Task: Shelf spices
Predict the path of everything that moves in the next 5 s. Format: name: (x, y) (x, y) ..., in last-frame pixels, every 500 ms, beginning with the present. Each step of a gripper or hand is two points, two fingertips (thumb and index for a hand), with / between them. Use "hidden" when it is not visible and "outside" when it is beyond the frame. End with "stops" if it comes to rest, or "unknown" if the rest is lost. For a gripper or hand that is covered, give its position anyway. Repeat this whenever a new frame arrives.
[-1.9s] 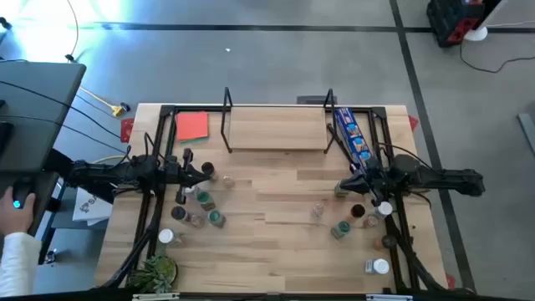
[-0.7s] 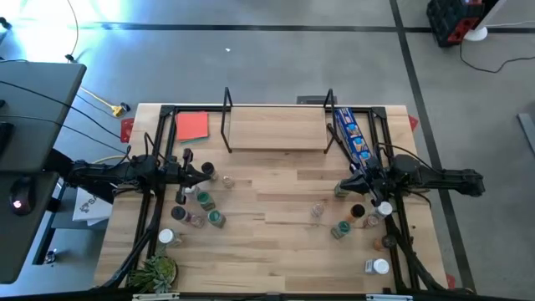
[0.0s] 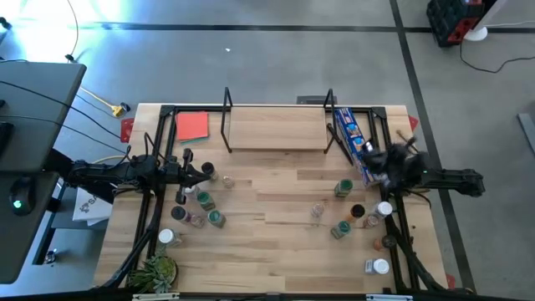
green-lidded herb jar: (343, 189) (343, 189) (343, 189) (343, 189) (343, 189) (342, 188) (337, 186) hidden (292, 112) (305, 109) (307, 108)
robot's left gripper: (211, 178)/(211, 178) (211, 173)/(211, 173) (211, 168)/(211, 168) stops
robot's right gripper: (359, 153)/(359, 152) (337, 155)/(337, 155) (318, 168)/(318, 168) (338, 177)/(340, 172) (348, 192)/(350, 175) (342, 193)/(342, 178) (327, 188)/(329, 179) (293, 144)/(294, 134) (293, 117)/(294, 108) (305, 110)/(304, 102) (306, 110)/(305, 103)

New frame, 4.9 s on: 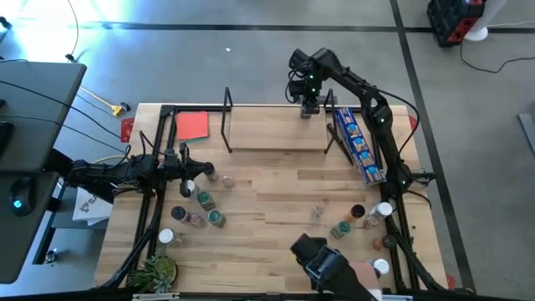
hand on the right: (326, 274)/(334, 253) (327, 274)/(334, 250) (329, 274)/(335, 251) (332, 275)/(338, 251) (333, 276)/(338, 253) (331, 276)/(337, 253) (331, 275)/(336, 250) (332, 275)/(338, 250) (334, 274)/(344, 248) (336, 272)/(349, 246) outside
robot's right gripper: (306, 111)/(305, 103) (305, 110)/(305, 101) (303, 106)/(302, 96) (305, 101)/(305, 91) (303, 106)/(304, 96) (306, 109)/(305, 101) (306, 110)/(305, 99) (310, 110)/(308, 99) (313, 108)/(312, 97) (327, 97)/(326, 85) (319, 104)/(322, 88)

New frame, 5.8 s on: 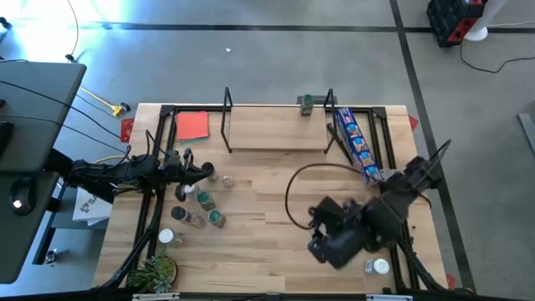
robot's right gripper: (313, 236)/(324, 224) (344, 248)/(359, 236) (342, 250)/(359, 242) (336, 236)/(353, 228) (334, 233)/(346, 224) (324, 239)/(332, 232) (310, 189)/(317, 180) (307, 140)/(307, 130) (307, 132)/(306, 122) (308, 127)/(307, 117) (309, 127)/(307, 114)

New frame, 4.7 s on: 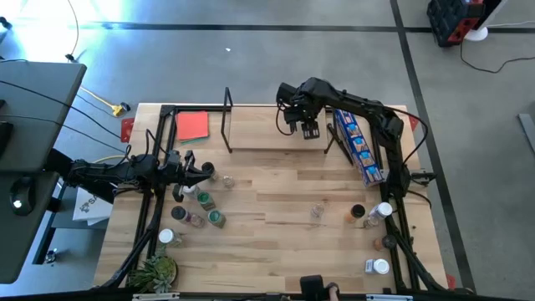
green-lidded herb jar: hidden hidden hidden (307, 125) (307, 125) (307, 124) (309, 136) (311, 158) (311, 168) (310, 173) (310, 173)
hand on the right: (316, 299)/(333, 288) (317, 299)/(334, 290) (319, 299)/(336, 291) (324, 299)/(343, 289) outside outside (326, 299)/(343, 288) outside outside outside (338, 272)/(344, 249)
robot's right gripper: (308, 126)/(306, 117) (309, 126)/(307, 113) (309, 125)/(307, 111) (309, 114)/(312, 105) (307, 116)/(308, 113) (307, 116)/(308, 113) (308, 113)/(309, 110) (300, 128)/(301, 126) (309, 131)/(309, 131) (308, 100)/(311, 89) (307, 105)/(308, 90)

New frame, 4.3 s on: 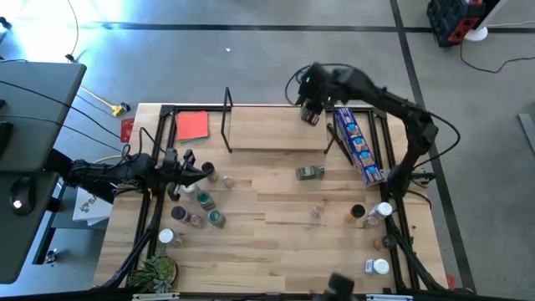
green-lidded herb jar: (310, 173) (310, 173) (310, 173) (310, 173) (310, 173) (310, 173) (310, 173) (310, 173) (310, 173) (294, 184) (278, 196)
robot's right gripper: (308, 108)/(310, 104) (307, 103)/(308, 88) (306, 108)/(306, 93) (305, 105)/(307, 97) (303, 106)/(305, 98) (303, 108)/(306, 97) (299, 97)/(301, 84) (283, 145)/(282, 131) (301, 177)/(305, 164) (294, 189)/(297, 176) (284, 198)/(290, 185)

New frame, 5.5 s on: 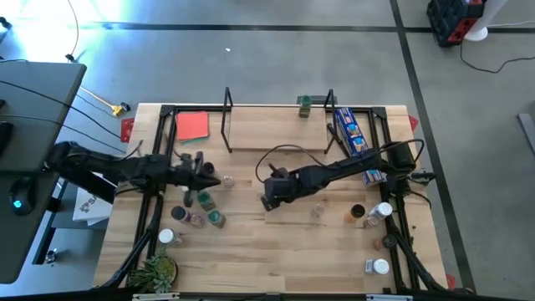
robot's left gripper: (223, 183)/(223, 183) (254, 193)/(254, 193) (268, 196)/(268, 196) (268, 194)/(268, 194) (276, 181)/(276, 181) (279, 182)/(279, 182) (266, 191)/(266, 191) (267, 193)/(267, 193) (266, 200)/(266, 200) (274, 197)/(274, 197) (277, 190)/(277, 190)
robot's right gripper: (270, 200)/(282, 194) (275, 199)/(287, 193) (286, 201)/(296, 192) (288, 200)/(297, 190) (289, 189)/(297, 178) (284, 188)/(293, 178) (281, 186)/(290, 175) (279, 189)/(287, 178) (281, 199)/(290, 188) (287, 199)/(296, 189) (281, 195)/(290, 185)

